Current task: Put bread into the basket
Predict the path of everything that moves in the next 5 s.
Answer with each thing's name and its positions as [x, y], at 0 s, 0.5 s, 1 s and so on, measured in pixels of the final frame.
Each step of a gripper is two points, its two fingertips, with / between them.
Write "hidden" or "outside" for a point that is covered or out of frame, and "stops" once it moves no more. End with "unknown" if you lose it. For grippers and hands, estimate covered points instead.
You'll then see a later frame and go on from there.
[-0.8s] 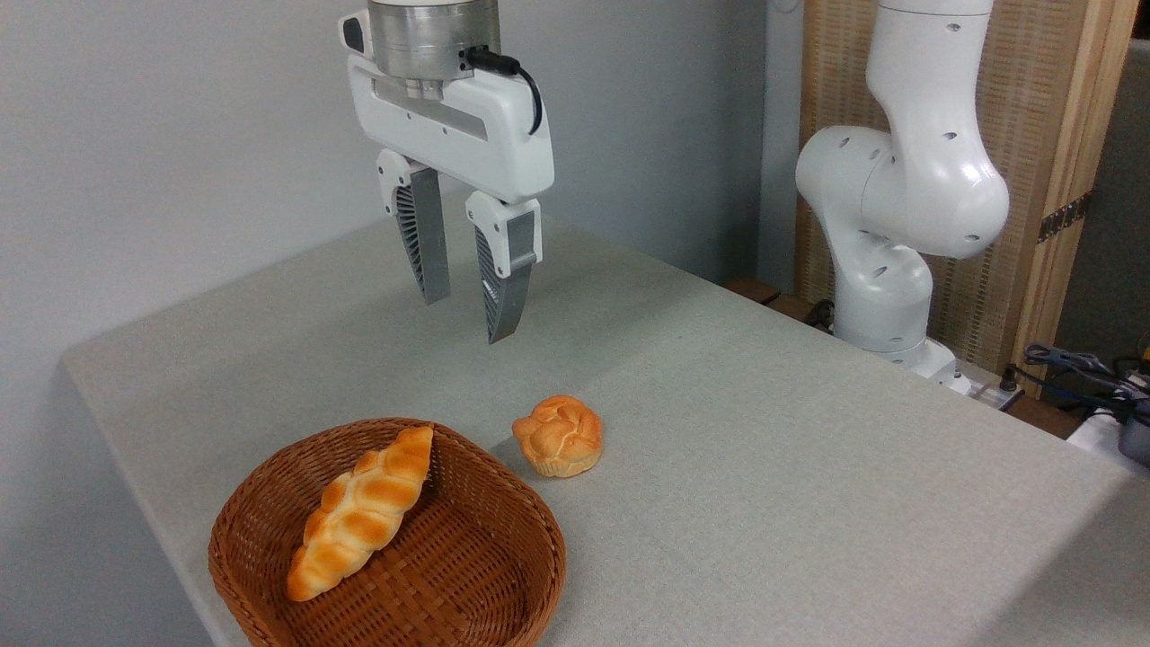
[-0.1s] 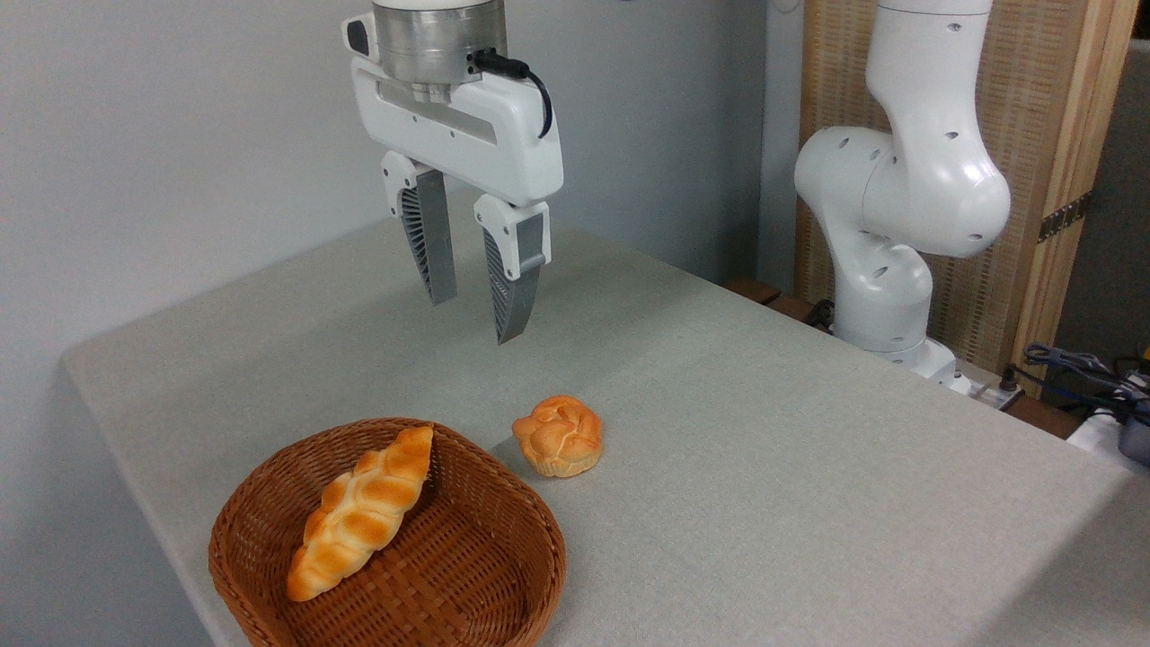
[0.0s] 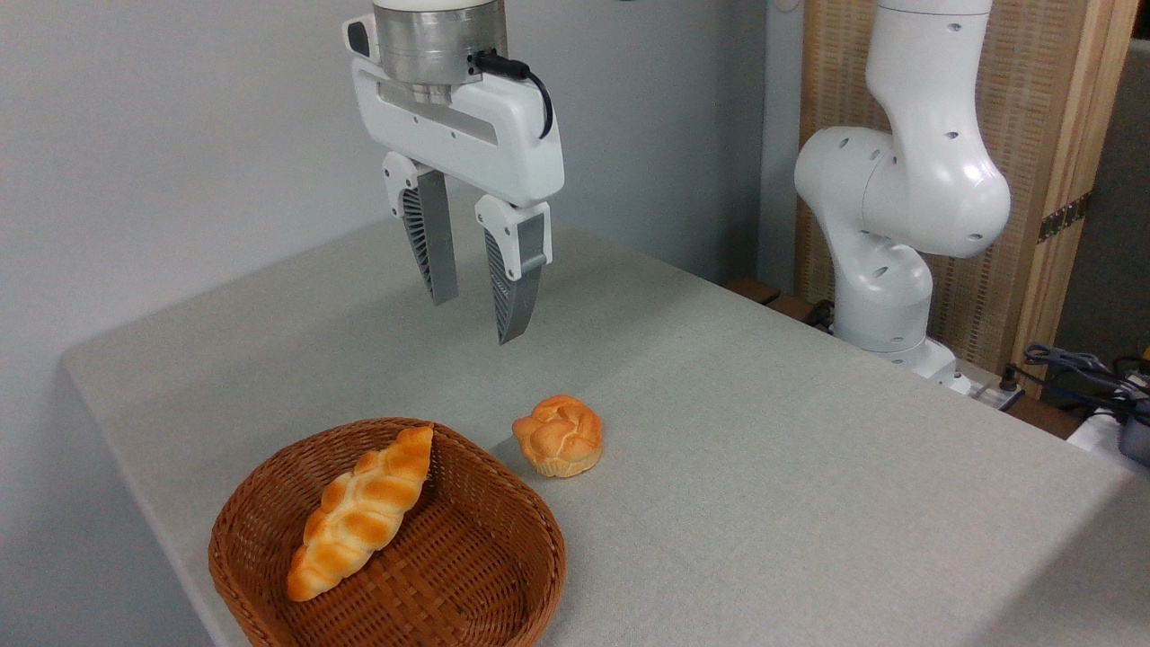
round orange bread roll: [559, 437] [559, 437] [559, 437] [558, 437] [557, 437] [559, 438] [559, 435] [549, 425] [520, 394] [456, 408] [433, 453]
robot gripper: [444, 304]/[509, 343] [453, 313]/[516, 350] [514, 372]/[570, 412] [522, 394]/[569, 433] [531, 415]/[569, 452] [543, 430]/[574, 462] [547, 436]/[569, 456] [537, 425]/[559, 442] [508, 394]/[531, 413] [442, 401]/[469, 426] [417, 446]/[446, 476]

